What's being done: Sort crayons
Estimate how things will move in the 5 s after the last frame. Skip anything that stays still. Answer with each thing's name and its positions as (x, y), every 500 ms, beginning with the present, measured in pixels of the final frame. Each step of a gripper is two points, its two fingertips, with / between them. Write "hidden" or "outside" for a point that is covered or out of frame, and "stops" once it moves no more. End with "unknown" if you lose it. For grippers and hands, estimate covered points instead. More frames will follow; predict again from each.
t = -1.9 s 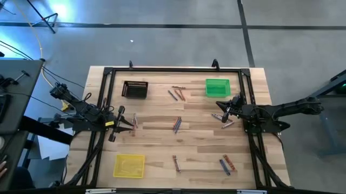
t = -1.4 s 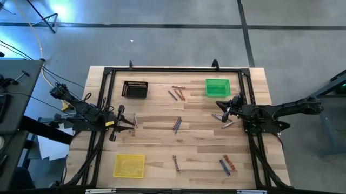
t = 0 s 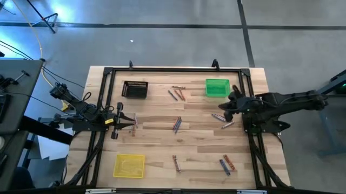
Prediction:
robot's right gripper: (220, 107)/(221, 106) (223, 119)/(223, 118) (223, 124)/(224, 120) (229, 124)/(229, 119) (229, 128)/(228, 123) (228, 129)/(228, 124) (228, 127)/(228, 126) (228, 126)/(228, 126) (220, 126)/(220, 126) (208, 101)/(208, 101) (218, 85)/(218, 85)

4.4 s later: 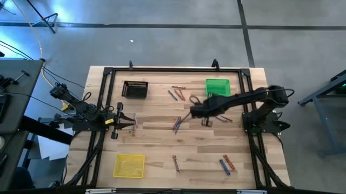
robot's right gripper: (208, 107)/(208, 107) (216, 87)/(216, 87) (217, 83)/(217, 83) (218, 85)/(219, 84) (220, 94)/(222, 92) (221, 115)/(222, 112) (224, 116)/(225, 114) (224, 115)/(226, 113) (227, 117)/(229, 115) (226, 117)/(228, 115) (224, 116)/(226, 114)

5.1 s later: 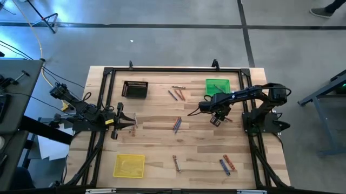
grey crayon: hidden hidden (218, 124) (214, 133) (211, 140) stops
grey crayon: (218, 117) hidden (217, 125) (211, 135) (207, 142) (206, 145) stops
brown crayon: (226, 118) (226, 118) (225, 123) (223, 128) (222, 132) (222, 134) (222, 134) (222, 134) hidden hidden hidden
robot's left gripper: (135, 121)/(135, 124) (135, 121)/(135, 124) (135, 121)/(135, 124) (135, 121)/(135, 124) (135, 121)/(135, 124) (135, 121)/(135, 124) (135, 121)/(135, 124) (135, 121)/(135, 124) (135, 121)/(135, 124) (134, 113)/(134, 115) (139, 107)/(139, 110)
robot's right gripper: (224, 116)/(226, 114) (223, 115)/(225, 113) (223, 117)/(225, 114) (224, 117)/(226, 115) (221, 127)/(223, 125) (219, 132)/(221, 130) (220, 134)/(222, 131) (221, 132)/(221, 132) (220, 130)/(220, 130) (200, 114)/(200, 114) (173, 101)/(173, 101)

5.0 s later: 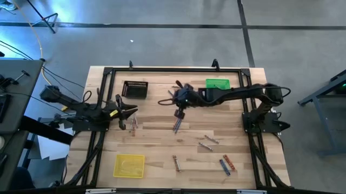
robot's left gripper: (138, 107)/(138, 109) (154, 108)/(154, 110) (158, 101)/(159, 104) (160, 105)/(161, 108) (159, 101)/(160, 104) (160, 101)/(161, 107) (165, 101)/(166, 108) (170, 102)/(171, 106) (170, 104)/(170, 104) (166, 100)/(166, 100) (134, 83)/(134, 83)
robot's right gripper: (173, 101)/(173, 101) (167, 101)/(167, 100) (167, 97)/(167, 96) (166, 99)/(166, 99) (166, 99)/(166, 99) (164, 101)/(164, 101) (162, 100)/(162, 100) (162, 103)/(162, 102) (162, 103)/(162, 103) (172, 102)/(173, 97) (190, 102)/(192, 97)

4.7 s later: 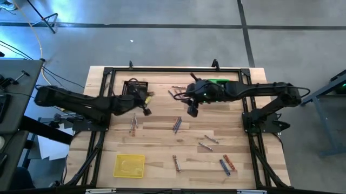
robot's left gripper: (153, 91)/(153, 91) (132, 82)/(133, 82) (135, 85)/(135, 85) (137, 86)/(139, 88) (144, 84)/(145, 85) (157, 95)/(157, 98) (159, 105)/(159, 108) stops
robot's right gripper: (183, 101)/(185, 97) (190, 101)/(192, 97) (190, 99)/(193, 95) (192, 100)/(194, 96) (207, 107)/(210, 103) (213, 126)/(216, 121) (208, 138)/(209, 135) (212, 141)/(214, 139) (213, 140)/(214, 139) (213, 131)/(213, 130) (211, 90)/(211, 90)

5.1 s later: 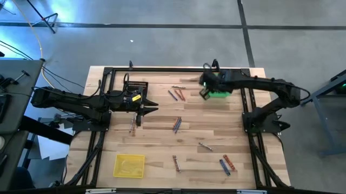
robot's left gripper: (159, 105)/(159, 108) (159, 105)/(159, 108) (159, 105)/(159, 108) (159, 103)/(159, 106) (162, 98)/(162, 100) (166, 94)/(166, 97) (169, 90)/(169, 93) (169, 89)/(169, 91) (172, 89)/(172, 92) (172, 87)/(171, 90) (170, 90)/(170, 93)
robot's right gripper: (211, 84)/(211, 84) (219, 88)/(219, 87) (218, 91)/(219, 90) (214, 92)/(216, 90) (198, 97)/(200, 95) (199, 101)/(201, 99) (203, 102)/(204, 99) stops

